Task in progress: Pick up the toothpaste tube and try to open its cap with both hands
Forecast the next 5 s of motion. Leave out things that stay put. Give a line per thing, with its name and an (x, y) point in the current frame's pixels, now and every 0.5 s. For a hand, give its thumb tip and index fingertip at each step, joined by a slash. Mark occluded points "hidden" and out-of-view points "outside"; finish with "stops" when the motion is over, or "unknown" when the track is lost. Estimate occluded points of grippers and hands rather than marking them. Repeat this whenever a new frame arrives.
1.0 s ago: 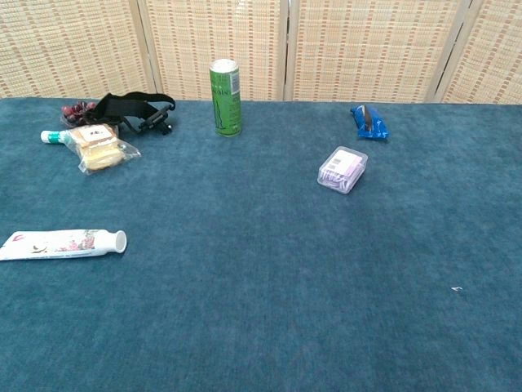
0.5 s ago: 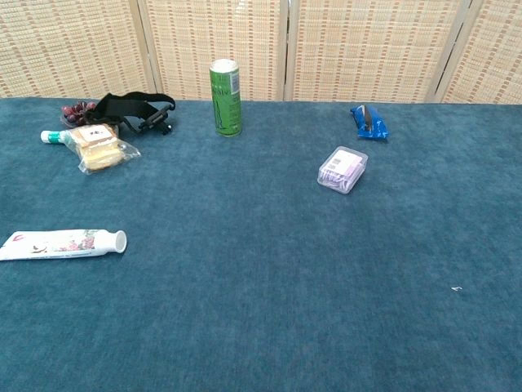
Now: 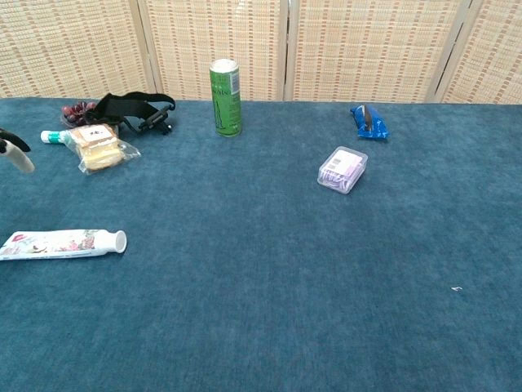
white floral toothpaste tube: (63, 244) (63, 244) (63, 244) (62, 247) (61, 250) (60, 246) (65, 227) (75, 188) (96, 155) (129, 143) (151, 145)
left robot hand: (0, 216)/(32, 170) (19, 244)/(53, 201) (40, 257)/(67, 220) (52, 262)/(72, 232) (55, 264)/(72, 238) (54, 259)/(71, 235) (63, 239)/(74, 215) (78, 197)/(85, 174) (106, 164)/(112, 141) (141, 152)/(146, 126) (163, 155)/(168, 127)
right robot hand: outside outside outside outside outside outside outside (520, 110)/(491, 8) (448, 147)/(379, 56) (363, 171)/(289, 91) (320, 187)/(250, 111)

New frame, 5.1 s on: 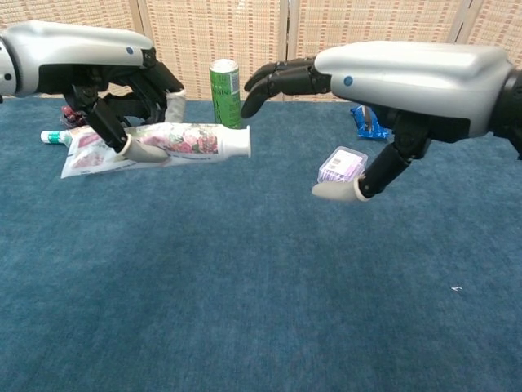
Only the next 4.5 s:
white floral toothpaste tube: (154, 146) (161, 142) (155, 136) (148, 128) (143, 121) (141, 119) (143, 121) (134, 130) (118, 163) (109, 213)
left robot hand: (167, 156)/(172, 128) (173, 152)/(178, 123) (172, 147)/(176, 119) (167, 139)/(171, 112) (164, 132)/(166, 106) (166, 130)/(169, 103) (170, 132)/(172, 106) (155, 142)/(159, 117) (132, 171)/(139, 153) (102, 172)/(127, 154)
right robot hand: (313, 190)/(244, 115) (301, 196)/(234, 123) (306, 203)/(241, 133) (312, 207)/(248, 139) (316, 210)/(254, 144) (314, 210)/(256, 147) (314, 206)/(260, 146) (354, 177)/(293, 107) (437, 132)/(375, 55) (508, 106)/(452, 24)

